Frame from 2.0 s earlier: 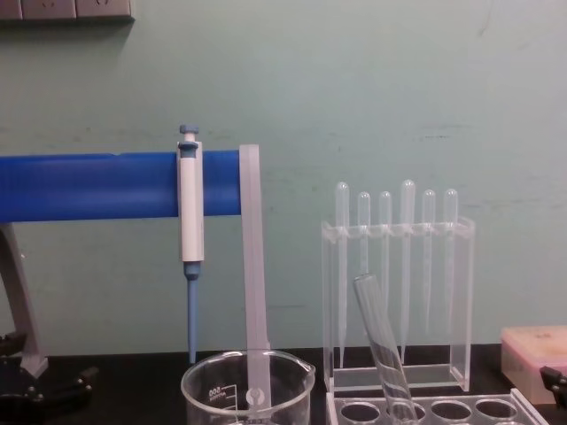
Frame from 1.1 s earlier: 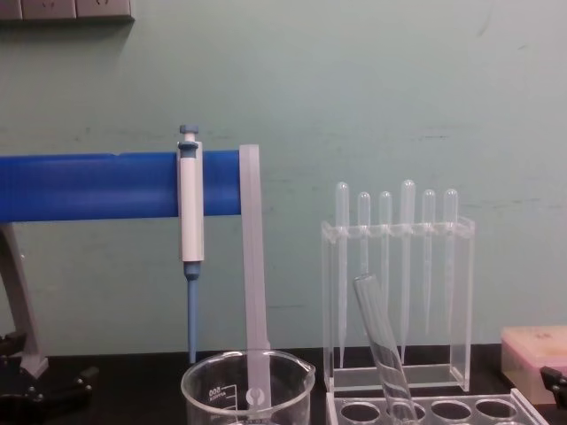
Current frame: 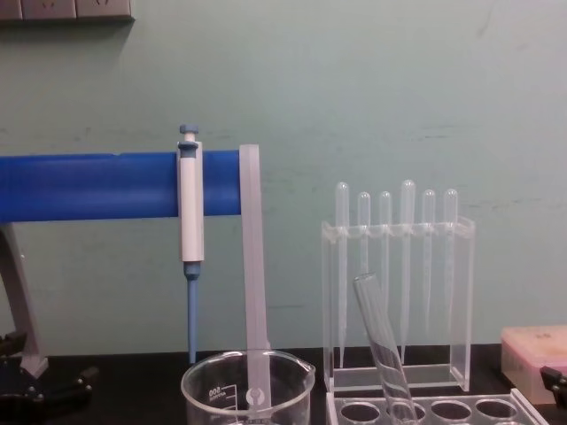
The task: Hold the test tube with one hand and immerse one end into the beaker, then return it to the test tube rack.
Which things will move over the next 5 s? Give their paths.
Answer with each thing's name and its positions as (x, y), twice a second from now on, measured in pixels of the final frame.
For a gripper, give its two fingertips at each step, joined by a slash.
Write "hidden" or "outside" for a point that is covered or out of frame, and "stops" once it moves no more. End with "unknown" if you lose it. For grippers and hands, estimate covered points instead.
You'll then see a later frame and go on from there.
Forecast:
glass test tube: (392, 375) (392, 375) (392, 375) (392, 375) (392, 375) (392, 375) (392, 375) (392, 375) (393, 374) (400, 349) (416, 290)
robot's right gripper: (549, 375)/outside (549, 375)/outside (549, 375)/outside (549, 375)/outside (562, 371)/outside (541, 354)/outside (367, 342)/(428, 291) (319, 342)/(373, 300) (343, 318)/(370, 298) (351, 310)/(366, 300) (388, 197)/(404, 193)

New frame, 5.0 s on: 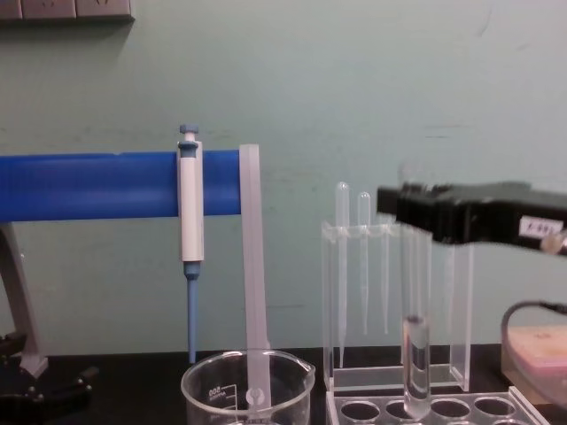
glass test tube: (416, 290) (429, 257) (355, 199) (261, 226) (251, 310) (250, 342) (251, 355) stops
robot's right gripper: (388, 197)/(404, 193) (403, 164)/(420, 161) (321, 108)/(338, 105) (229, 139)/(248, 136) (219, 226)/(237, 219) (219, 271)/(238, 264) stops

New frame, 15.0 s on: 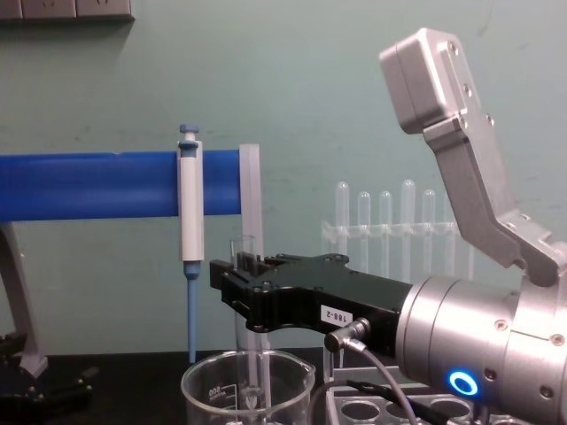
glass test tube: (251, 353) (250, 312) (286, 228) (374, 159) (397, 233) (415, 294) (415, 310) (415, 332) (414, 352) (415, 366) (403, 373)
robot's right gripper: (220, 273)/(239, 266) (221, 237)/(240, 231) (231, 103)/(250, 101) (349, 67)/(367, 64) (388, 162)/(405, 158) (390, 205)/(407, 201) (388, 223)/(405, 219) (389, 248)/(406, 243) (387, 271)/(404, 266) (387, 289)/(404, 283) (361, 291)/(410, 271)

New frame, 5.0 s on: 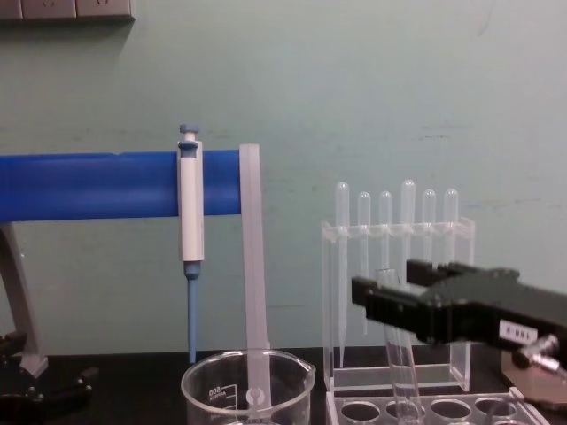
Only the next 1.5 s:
robot's right gripper: (361, 291)/(410, 271) (435, 179)/(514, 164) (541, 267)/outside (548, 311)/outside

